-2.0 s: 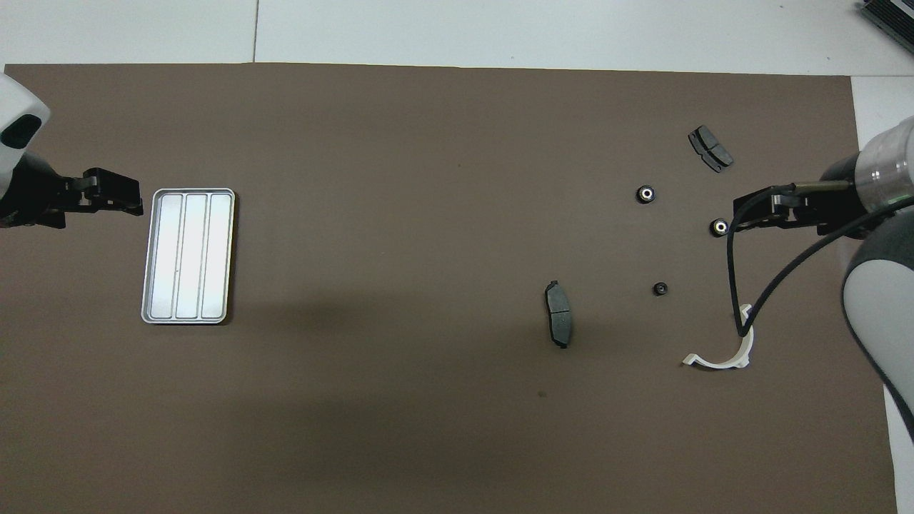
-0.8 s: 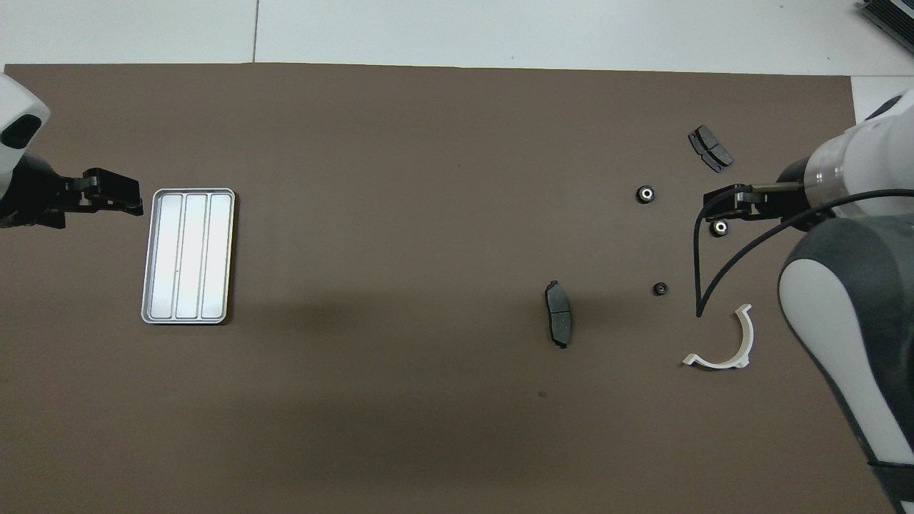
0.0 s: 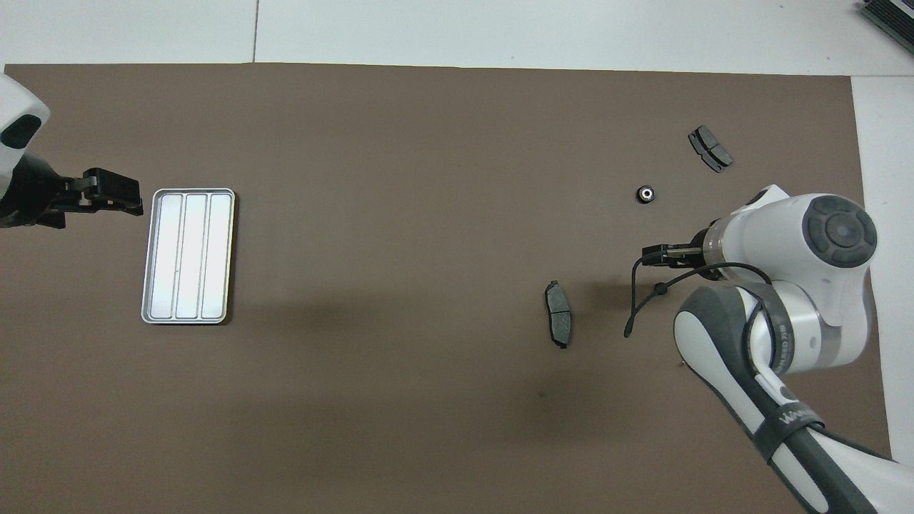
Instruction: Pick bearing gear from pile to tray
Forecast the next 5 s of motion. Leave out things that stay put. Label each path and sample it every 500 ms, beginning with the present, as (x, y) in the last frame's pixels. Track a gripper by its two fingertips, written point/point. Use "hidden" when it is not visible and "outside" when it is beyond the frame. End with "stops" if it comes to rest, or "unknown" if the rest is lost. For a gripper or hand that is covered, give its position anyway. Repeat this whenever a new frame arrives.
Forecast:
small black gear: (660, 288) (660, 288) (660, 288) (660, 288) (660, 288) hidden hidden (487, 254) hidden hidden hidden
robot's left gripper: (132, 205)/(58, 218) (132, 205)/(58, 218) (132, 205)/(58, 218) (132, 205)/(58, 218) (132, 205)/(58, 218) (132, 205)/(58, 218) (132, 205)/(58, 218) (132, 205)/(58, 218) (132, 205)/(58, 218) (138, 205)/(64, 216) (171, 197)/(98, 210)
robot's right gripper: (705, 260)/(651, 259) (691, 270)/(641, 269) (688, 273)/(639, 272) (681, 286)/(635, 285) (661, 286)/(649, 286) (646, 264)/(633, 264) (563, 240)/(550, 240) (478, 234)/(464, 233) (410, 250)/(397, 249) (405, 273)/(392, 272) (424, 263)/(385, 260)

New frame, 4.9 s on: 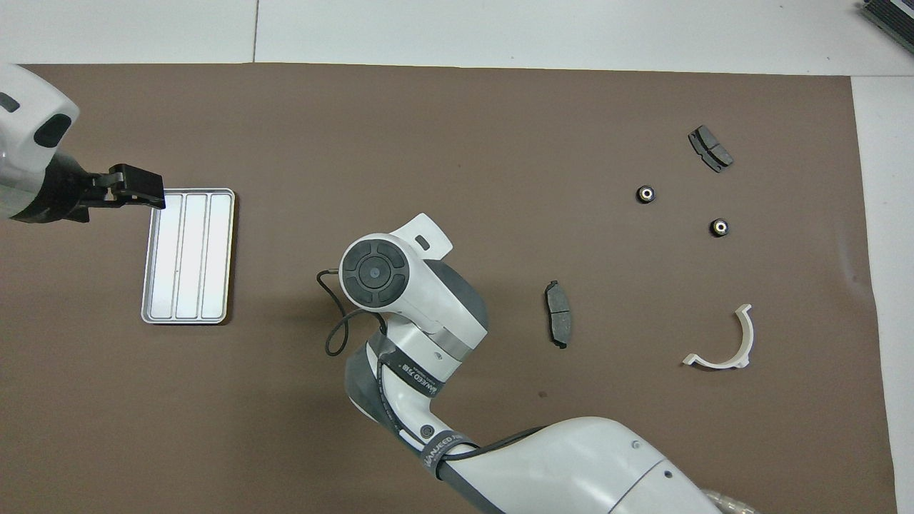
small black gear: hidden (398, 277) (398, 277) (398, 277) (398, 277) hidden hidden hidden hidden hidden (177, 225)
black bearing gear with silver centre: (646, 194) (646, 194) hidden (646, 194) (646, 194) (646, 194) (646, 194) hidden hidden hidden (473, 263)
robot's left gripper: (154, 199)/(82, 212) (257, 195)/(189, 209) (369, 212)/(310, 220) (409, 241)/(358, 247) (414, 261)/(368, 265) (412, 269)/(386, 270) (411, 273)/(386, 275) (412, 277)/(393, 278) (406, 272)/(394, 273) (289, 198)/(276, 200) (177, 219)/(163, 219)
robot's right gripper: (414, 272)/(387, 270) (491, 219)/(437, 212) (628, 206)/(575, 206) (705, 205)/(658, 206) (682, 199)/(637, 202) (672, 195)/(635, 198) (652, 192)/(635, 192) (635, 186)/(616, 186) (589, 193)/(569, 192) (532, 217)/(512, 215) (451, 249)/(430, 248)

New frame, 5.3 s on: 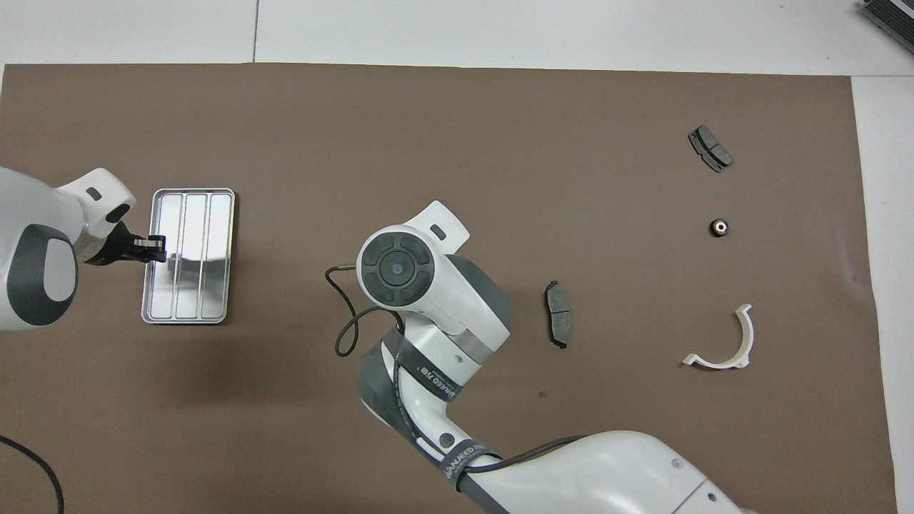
small black gear: (147, 257) (167, 267) (169, 267) hidden (169, 267) (169, 267) (169, 267) hidden (169, 267) stops
black bearing gear with silver centre: hidden hidden hidden (407, 271) (407, 271) hidden hidden hidden (196, 211) (182, 246) (180, 260)
black bearing gear with silver centre: (718, 227) (718, 227) (718, 227) (718, 227) hidden (718, 227) (718, 227) (718, 227) (718, 227) (679, 225) (575, 245)
robot's left gripper: (158, 252)/(145, 253) (169, 265)/(138, 267) (227, 230)/(189, 235) (357, 240)/(322, 246) (414, 254)/(379, 257) (425, 266)/(392, 267) (417, 268)/(398, 268) (381, 234)/(362, 236) (234, 196)/(215, 199) (179, 250)/(160, 251) (184, 246)/(155, 248)
robot's right gripper: (420, 262)/(400, 261) (414, 268)/(393, 267) (454, 247)/(403, 243) (555, 237)/(503, 233) (652, 221)/(600, 211) (736, 220)/(688, 212) (751, 220)/(707, 214) (734, 223)/(707, 219) (730, 226)/(705, 222) (702, 219)/(684, 216) (582, 239)/(564, 235)

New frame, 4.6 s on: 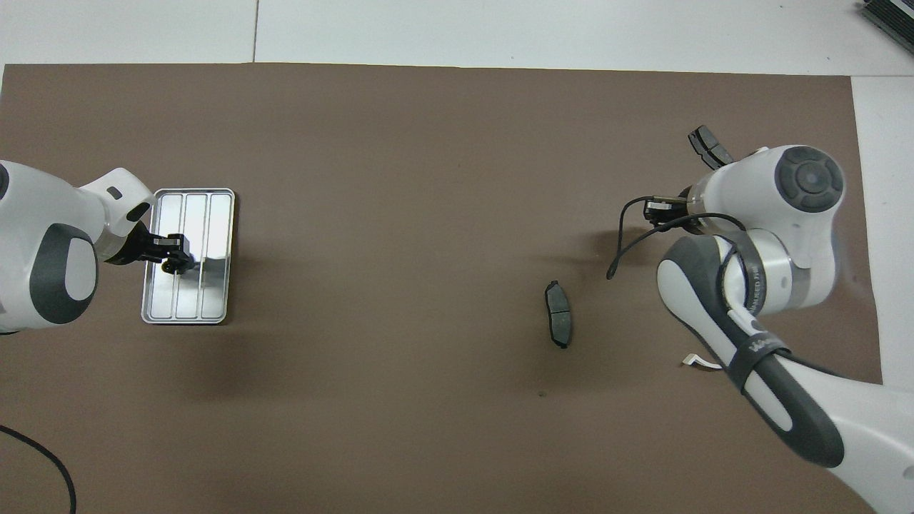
black bearing gear with silver centre: (663, 224) (540, 253) hidden hidden hidden (418, 266) hidden hidden hidden (281, 201) (210, 221)
robot's left gripper: (181, 253)/(157, 254) (185, 239)/(154, 241) (246, 208)/(214, 215) (311, 186)/(277, 200) (345, 166)/(314, 184) (418, 196)/(388, 206) (430, 242)/(402, 247) (425, 257)/(406, 260) (421, 258)/(403, 260) (282, 184)/(262, 189) (192, 215)/(172, 216)
robot's right gripper: (672, 221)/(654, 217) (551, 242)/(533, 238) (440, 251)/(422, 246) (429, 263)/(406, 257) (476, 235)/(426, 219) (610, 197)/(553, 181) (724, 179)/(656, 169) (801, 211)/(723, 202) (807, 219)/(732, 212) (810, 240)/(734, 235) (812, 243)/(735, 237)

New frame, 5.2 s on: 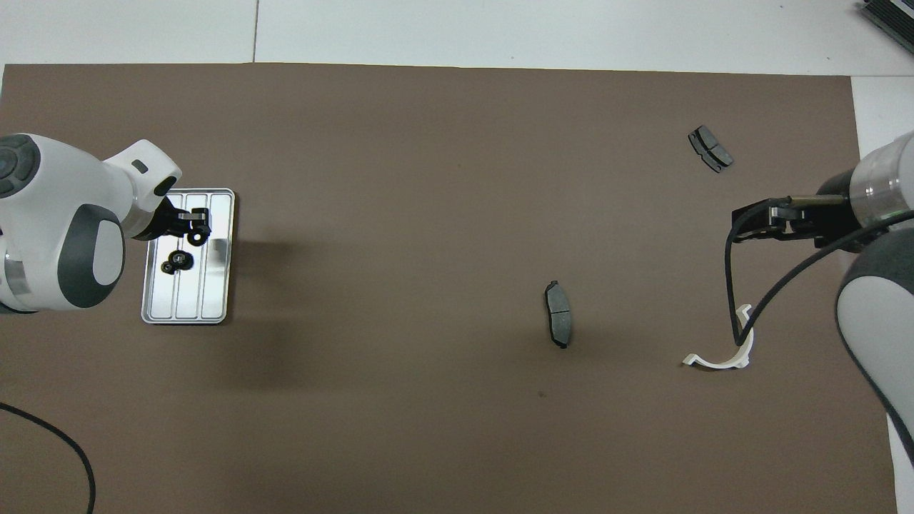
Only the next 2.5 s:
robot's left gripper: (202, 227)/(179, 229) (207, 217)/(151, 220) (155, 206)/(86, 209) (117, 201)/(38, 204) (151, 194)/(74, 193) (140, 188)/(62, 189)

